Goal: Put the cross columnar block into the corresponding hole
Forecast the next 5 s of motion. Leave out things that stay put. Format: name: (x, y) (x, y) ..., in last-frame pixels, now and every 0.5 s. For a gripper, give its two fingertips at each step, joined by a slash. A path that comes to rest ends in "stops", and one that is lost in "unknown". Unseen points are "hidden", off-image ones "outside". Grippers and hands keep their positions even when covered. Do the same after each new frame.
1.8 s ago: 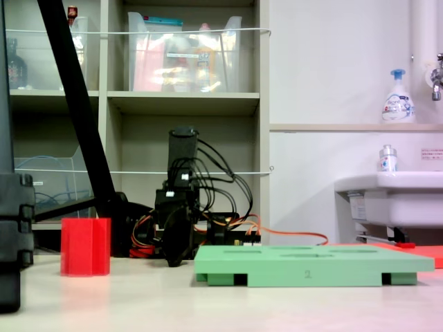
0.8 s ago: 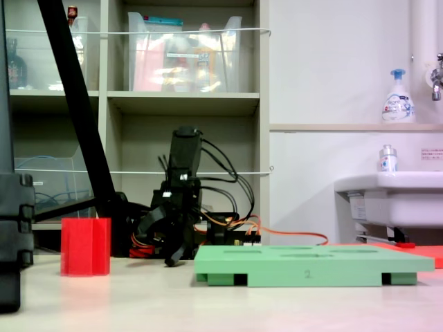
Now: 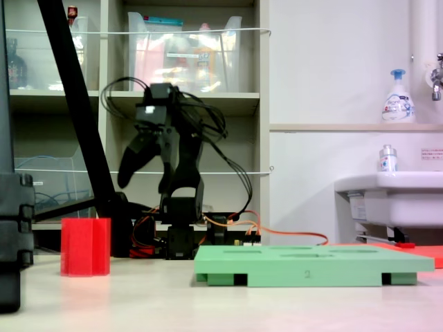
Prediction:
red cross-shaped block: (85, 247) (85, 247) (85, 247) (87, 247) (94, 238) (139, 218) (210, 193) (268, 196) (287, 206) (296, 214) (305, 223)
gripper: (152, 202)/(164, 197) (132, 199)/(138, 203) (123, 213)/(128, 223) (125, 230)/(129, 243) (130, 225)/(132, 237) (148, 191)/(169, 185) (191, 183)/(235, 176) (235, 194)/(286, 186) (261, 213)/(313, 201) (265, 222)/(317, 211) (269, 232)/(321, 222)

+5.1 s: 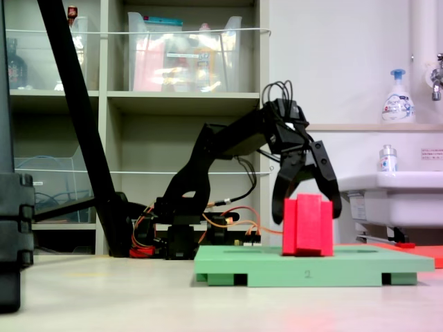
red cross-shaped block: (307, 225) (308, 225) (306, 225) (306, 207) (305, 205) (304, 215) (304, 219) (303, 222) (311, 221) (309, 230) (308, 239)
gripper: (269, 233)/(322, 223) (270, 238)/(323, 229) (270, 238)/(323, 229) (270, 223)/(323, 213) (267, 198)/(317, 188) (266, 218)/(318, 210) (263, 224)/(316, 214) (266, 222)/(319, 209) (273, 223)/(326, 208) (268, 227)/(322, 212) (269, 249)/(324, 236)

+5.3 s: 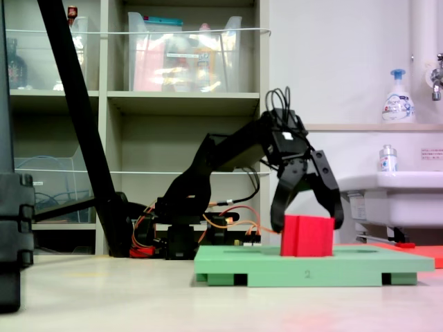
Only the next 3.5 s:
gripper: (269, 249)/(324, 237) (237, 160)/(293, 129) (183, 135)/(197, 88) (178, 277)/(180, 245) (180, 295)/(182, 273) stops

